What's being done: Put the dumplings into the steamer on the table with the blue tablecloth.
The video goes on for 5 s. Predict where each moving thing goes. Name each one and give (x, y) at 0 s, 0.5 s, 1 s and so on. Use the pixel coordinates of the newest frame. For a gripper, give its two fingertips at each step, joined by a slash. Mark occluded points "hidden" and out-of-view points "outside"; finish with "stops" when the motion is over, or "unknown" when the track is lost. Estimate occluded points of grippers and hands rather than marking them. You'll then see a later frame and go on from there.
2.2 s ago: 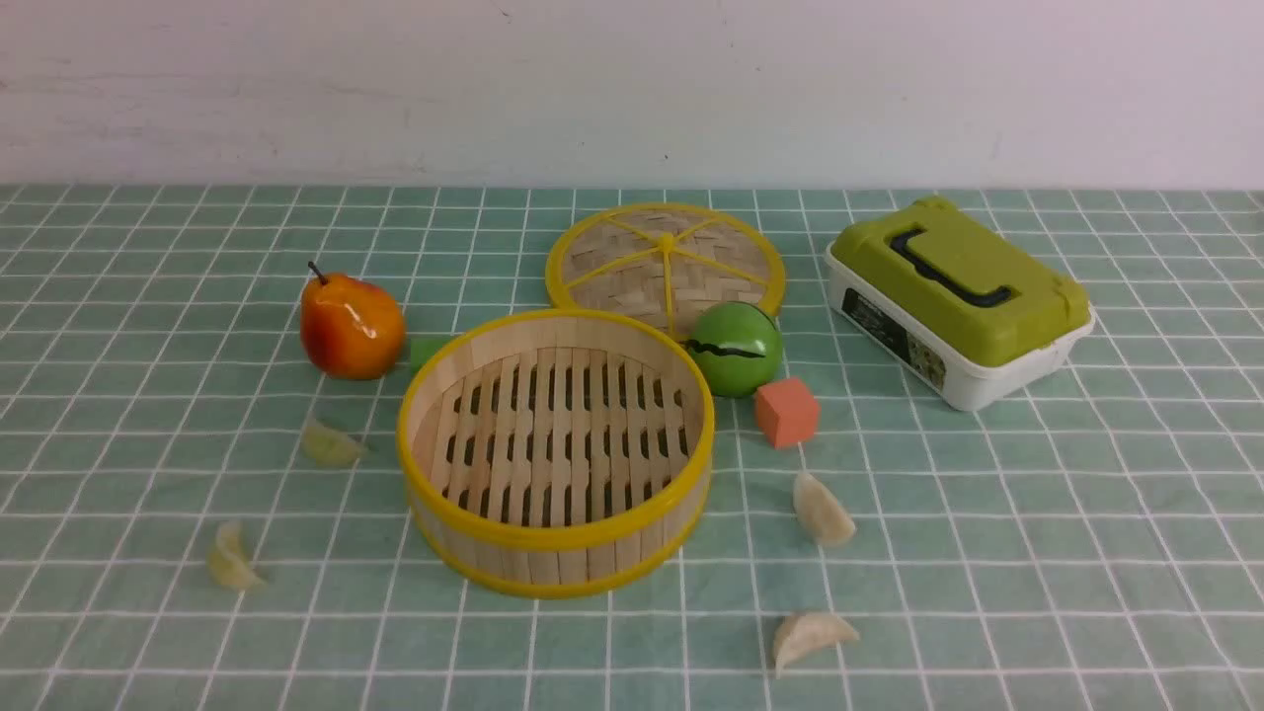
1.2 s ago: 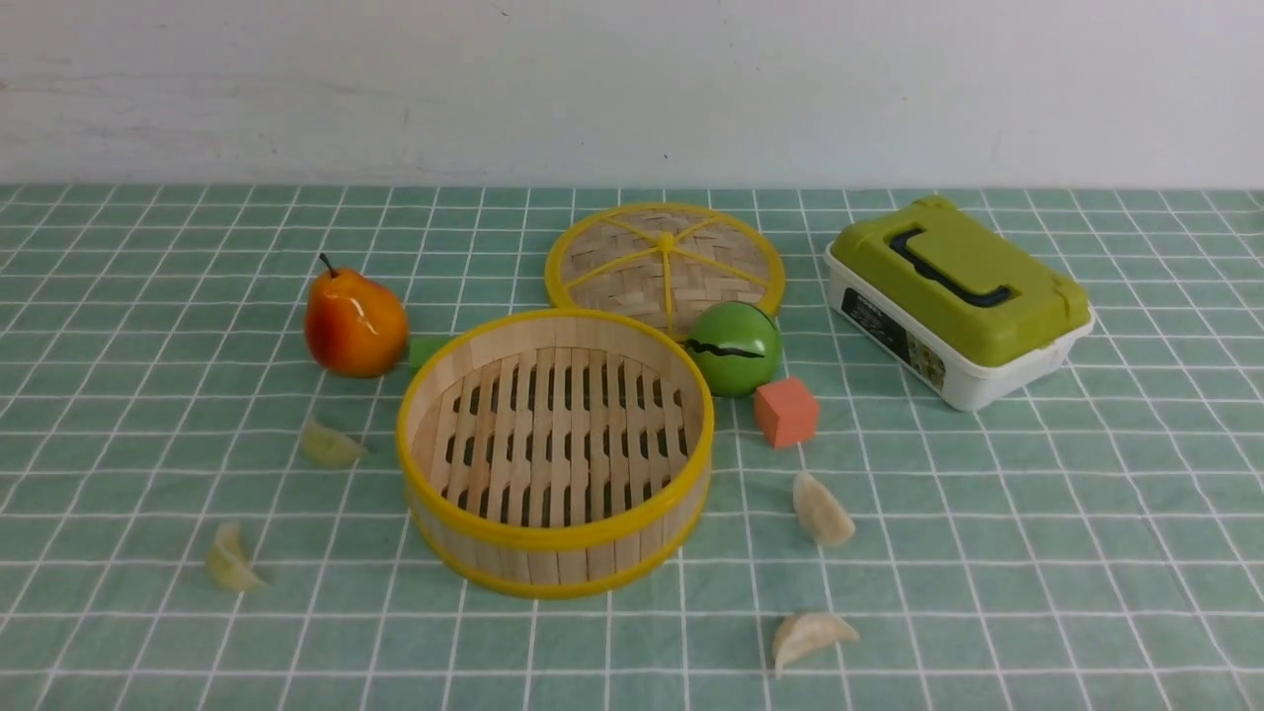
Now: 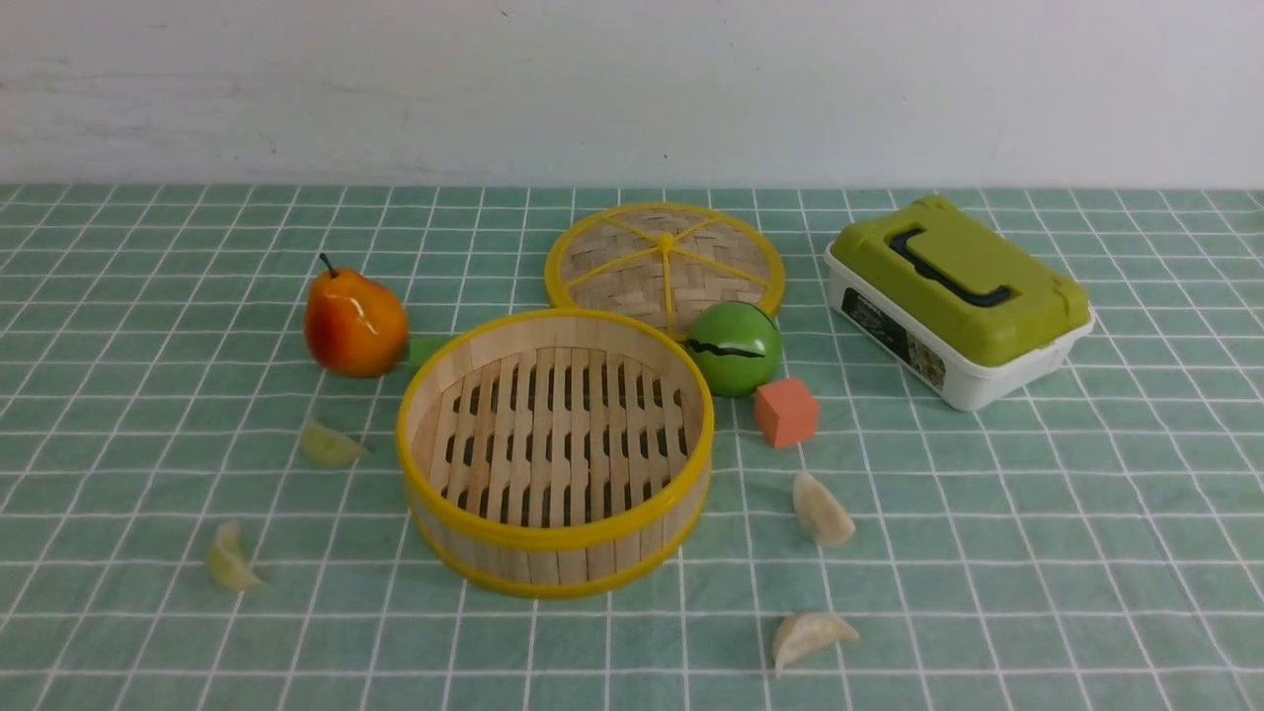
pale green dumpling: (330, 444) (330, 444) (330, 444) (329, 444) (359, 395) (448, 357) (512, 404) stops
pale green dumpling: (233, 559) (233, 559) (233, 559) (233, 559) (233, 559) (233, 559) (233, 559) (233, 559) (232, 560) (393, 461) (564, 380)
robot's left gripper: outside (29, 339)/(30, 339) (270, 332)/(272, 331) (271, 429)/(343, 407) (309, 439)/(338, 429) (482, 373)/(511, 370) (466, 403)/(527, 397) (196, 490)/(275, 470) (201, 581)/(262, 560) (360, 404)/(392, 399) (561, 396)/(589, 393)
robot's right gripper: outside outside (1191, 668)/(1193, 668) (1158, 651)/(1161, 650) (1158, 650)/(1161, 649) (1158, 662)/(1162, 660) (1158, 681)/(1165, 679) (1155, 669)/(1165, 665) (1150, 669)/(1161, 665) (1148, 664)/(1161, 659) (1147, 660)/(1162, 655)

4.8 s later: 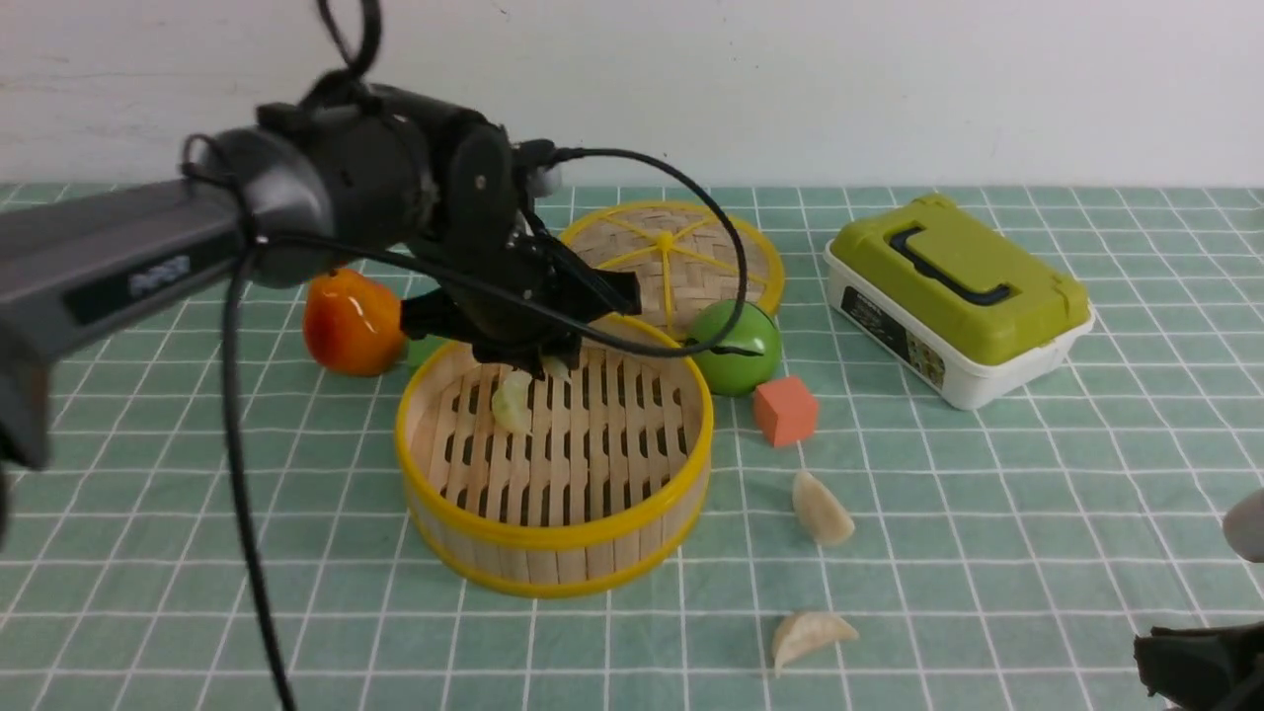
pale green dumpling: (555, 361) (577, 407) (583, 401) (583, 401) (583, 401) hidden hidden (583, 401) stops
white dumpling: (822, 510) (822, 510) (822, 510) (836, 515) (847, 519) hidden hidden (496, 472) stops
white dumpling: (812, 636) (812, 636) (812, 636) (812, 636) (812, 636) (812, 636) (812, 636) (812, 636) (808, 624) (801, 604) (683, 519)
robot's left gripper: (543, 357)/(572, 354) (551, 422)/(608, 417) (441, 214)/(465, 216) (46, 559)/(46, 559) outside outside outside outside outside outside outside
robot's right gripper: (1148, 659)/(1161, 655) (1143, 673)/(1160, 667) (935, 588)/(990, 562) (788, 519)/(833, 494) (821, 534)/(854, 515) (494, 419)/(534, 410) (474, 472)/(529, 458) (703, 338)/(761, 319) (798, 587)/(824, 534) (788, 661)/(790, 632) (599, 411)/(622, 401)

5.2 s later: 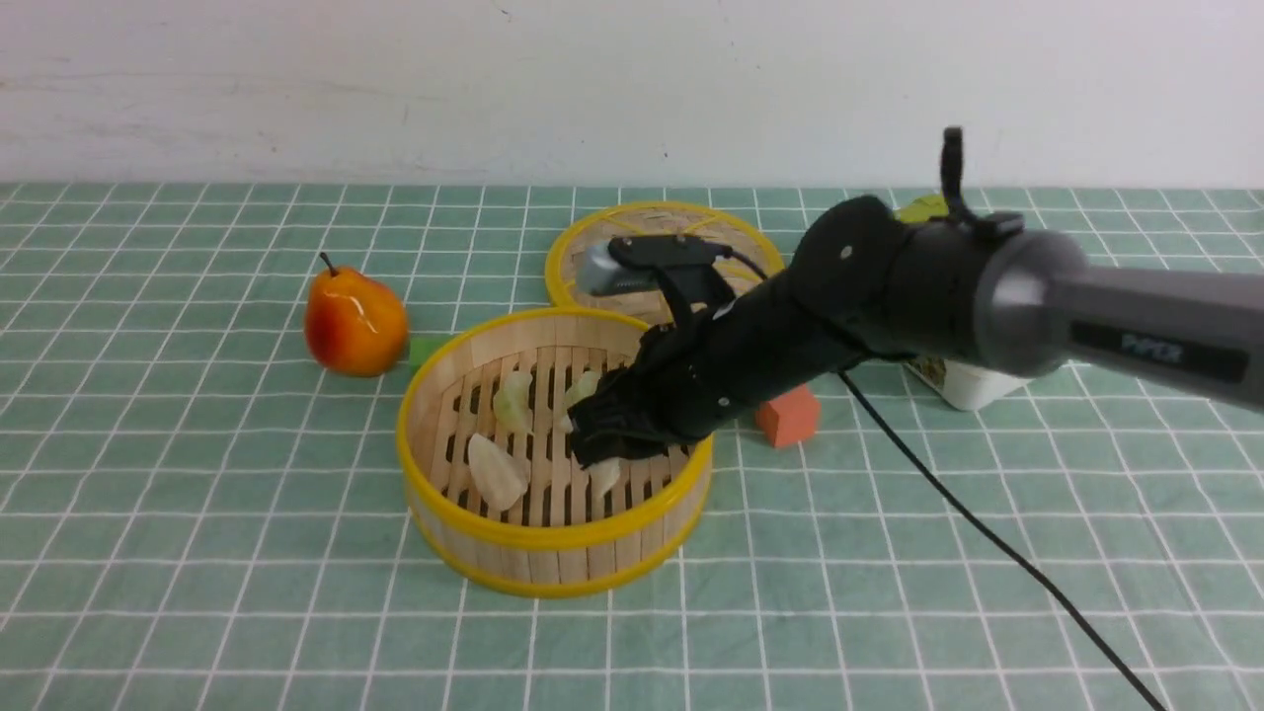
white dumpling: (596, 462) (573, 476) stops
robot's right gripper: (578, 443)/(602, 436) (586, 404)/(637, 397) (1191, 299)/(1192, 299) outside outside outside outside outside stops

